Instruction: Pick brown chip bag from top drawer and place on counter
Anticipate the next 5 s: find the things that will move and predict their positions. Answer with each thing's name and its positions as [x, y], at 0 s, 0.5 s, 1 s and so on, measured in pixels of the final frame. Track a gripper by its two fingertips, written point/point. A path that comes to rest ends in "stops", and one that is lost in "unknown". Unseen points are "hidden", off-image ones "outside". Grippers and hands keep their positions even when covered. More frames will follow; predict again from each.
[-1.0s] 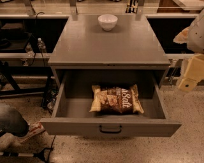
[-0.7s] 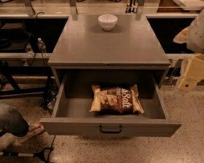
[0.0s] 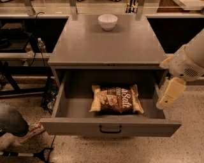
robot gripper: [160, 106]/[160, 66] [144, 114]/[150, 79] [135, 113]/[146, 80] [133, 113]/[144, 80] [127, 112]/[136, 81] [122, 111]/[131, 81] [118, 110]/[128, 82] [116, 112]/[126, 86] [116, 111]/[124, 89] [117, 107]/[123, 94] [121, 103]/[126, 92]

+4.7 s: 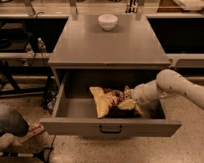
brown chip bag: [116, 102] [119, 98] [121, 94] [123, 90] [124, 87] [128, 76] [131, 66] [133, 54] [133, 40] [128, 36] [125, 34]
robot gripper: [118, 106]/[123, 94] [122, 101]/[127, 91] [125, 97]/[129, 88] [127, 93]/[131, 84] [128, 90]/[134, 81] [132, 80]/[138, 70] [136, 70]/[142, 60] [139, 58]/[144, 48] [138, 43]/[142, 33] [131, 39]/[136, 30] [128, 36]/[133, 28]

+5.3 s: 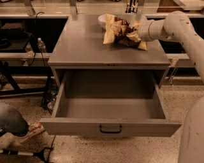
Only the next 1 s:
robot gripper: [127, 35]/[132, 27] [129, 41]/[139, 22] [131, 46]/[147, 17]

